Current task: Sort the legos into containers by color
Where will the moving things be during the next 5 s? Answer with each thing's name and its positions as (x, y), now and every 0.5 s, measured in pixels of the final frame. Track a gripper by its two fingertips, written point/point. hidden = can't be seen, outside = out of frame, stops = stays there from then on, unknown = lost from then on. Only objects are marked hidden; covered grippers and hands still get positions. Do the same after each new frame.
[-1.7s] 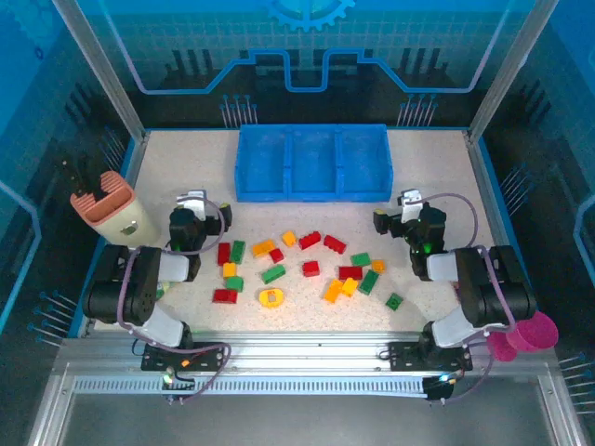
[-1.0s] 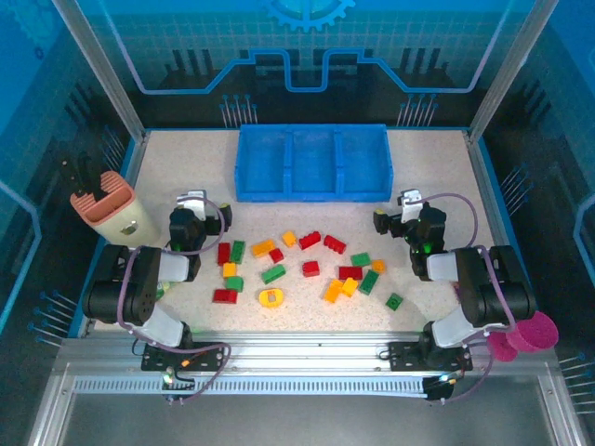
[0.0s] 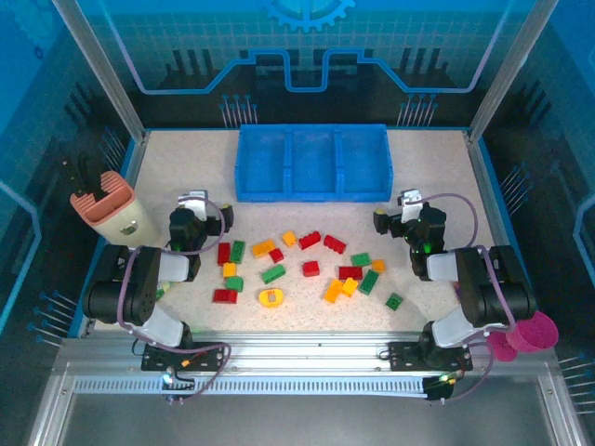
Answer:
small green lego brick: (394, 301) (394, 301) (394, 301) (394, 301) hidden hidden (389, 297) hidden hidden hidden (357, 170)
robot's left gripper: (195, 205)/(225, 205) (187, 129)/(226, 132) (198, 161)/(235, 166) (202, 168)/(237, 174) (202, 168)/(238, 173) (203, 171)/(238, 177) (203, 170)/(238, 176) (202, 170)/(237, 177) (197, 169)/(233, 177) stops
robot's right gripper: (379, 210)/(409, 203) (403, 166)/(439, 169) (389, 276)/(416, 291) (390, 296)/(413, 311) (383, 292)/(404, 306) (385, 297)/(400, 306) (387, 298)/(397, 302) (371, 206)/(381, 207) (359, 166)/(368, 165) (355, 166)/(369, 165) (347, 192)/(369, 187)

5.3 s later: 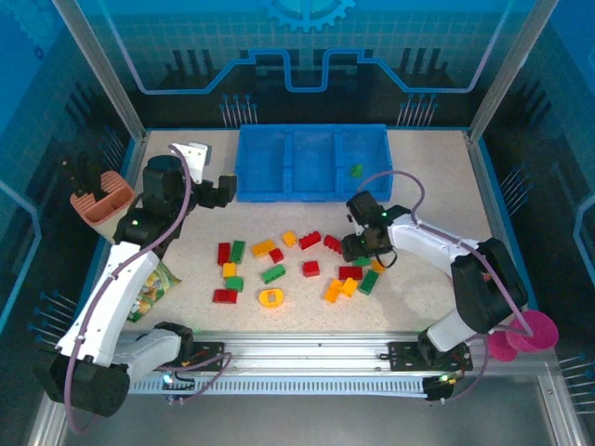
medium green lego brick: (361, 259) (361, 259) hidden hidden hidden hidden (353, 166) stops
robot's right gripper: (350, 253)/(371, 248) (349, 258)/(370, 254) (351, 261)/(365, 258) (362, 206)/(376, 204) (353, 166)/(366, 165) (352, 158)/(365, 157) (352, 163)/(371, 162) (363, 209)/(384, 208) (376, 267)/(397, 273) (369, 270)/(388, 280) (365, 270)/(383, 280)

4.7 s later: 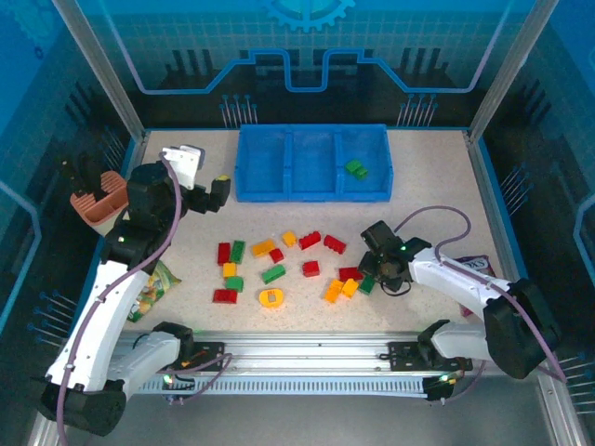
long green lego brick: (368, 282) (370, 272) (372, 262) (373, 243) (367, 187) (364, 158) (364, 159) (365, 160) (365, 161) (365, 161) hidden
robot's right gripper: (366, 269)/(385, 279) (363, 270)/(378, 279) (366, 273)/(375, 278) (372, 222)/(382, 225) (361, 157)/(370, 158) (356, 150)/(368, 150) (364, 171)/(384, 171) (371, 242)/(393, 245) (369, 257)/(389, 260) (374, 262)/(384, 264) (351, 184)/(361, 184)

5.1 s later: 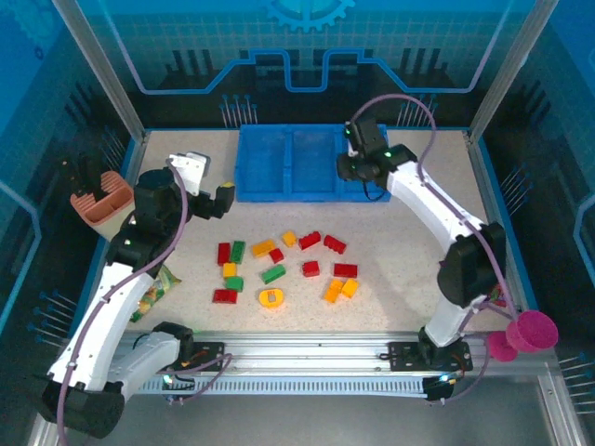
long red lego brick: (223, 254) (223, 254) (223, 254) (223, 254) (223, 254) (223, 254) (223, 254) (222, 255) (220, 256) (231, 226) (244, 189)
robot's left gripper: (189, 171)/(227, 183) (183, 172)/(221, 186) (176, 170)/(216, 183) (177, 177)/(217, 183) (190, 228)/(220, 223) (205, 249)/(230, 240) (209, 253)/(232, 244) (210, 254)/(228, 245) (211, 254)/(226, 247) (215, 253)/(224, 251) (236, 189)/(245, 186)
robot's right gripper: (343, 168)/(353, 167) (311, 150)/(320, 148) (301, 158)/(311, 155) (300, 152)/(319, 145) (327, 186)/(349, 178) (333, 214)/(355, 207) (333, 214)/(355, 207) (333, 216)/(354, 210) (333, 217)/(354, 211) (335, 215)/(356, 208) (340, 212)/(361, 205)

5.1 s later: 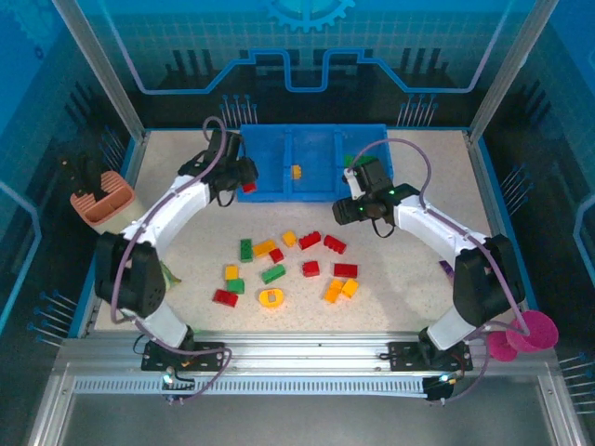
long red lego brick: (247, 181) (259, 174) (271, 166) (275, 164) (275, 164) (275, 164) (275, 164) (275, 164) hidden hidden hidden
small yellow lego brick: (232, 272) (232, 272) (232, 272) (232, 272) (232, 272) hidden hidden hidden hidden (315, 167) (322, 156)
robot's left gripper: (242, 175)/(250, 172) (261, 160)/(269, 157) (255, 159)/(273, 155) (218, 229)/(239, 226) (219, 273)/(239, 269) (221, 276)/(241, 273) (225, 275)/(235, 274) (269, 188)/(279, 187) (309, 154)/(318, 154) (306, 156)/(324, 158) (299, 163)/(319, 172)
robot's right gripper: (340, 212)/(361, 206) (342, 207)/(364, 201) (345, 209)/(368, 202) (345, 206)/(369, 199) (342, 214)/(366, 206) (339, 217)/(362, 209) (339, 215)/(363, 207) (345, 220)/(369, 212) (352, 224)/(377, 217) (353, 225)/(377, 219) (359, 219)/(385, 213)

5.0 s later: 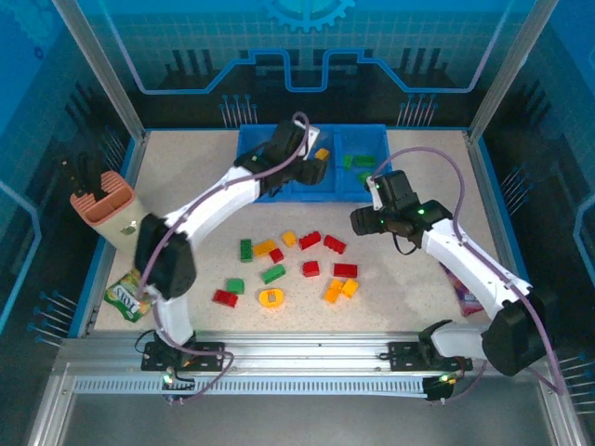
long yellow lego brick: (333, 291) (333, 291) (333, 291) hidden hidden hidden hidden hidden (312, 184) stops
robot's left gripper: (299, 160)/(319, 168) (309, 257)/(326, 273) (316, 280)/(333, 295) (321, 288)/(338, 302) (322, 291)/(330, 298) (309, 208)/(319, 213) (304, 160)/(313, 163) (306, 169)/(317, 171) (305, 177)/(316, 180) (310, 174)/(325, 180) (324, 269)/(343, 284)
robot's right gripper: (358, 220)/(384, 213) (369, 208)/(396, 204) (368, 208)/(394, 203) (369, 208)/(396, 203) (372, 209)/(399, 204) (371, 209)/(398, 206) (371, 209)/(397, 206) (370, 211)/(396, 208) (369, 211)/(396, 208) (372, 209)/(399, 206) (381, 207)/(409, 205)

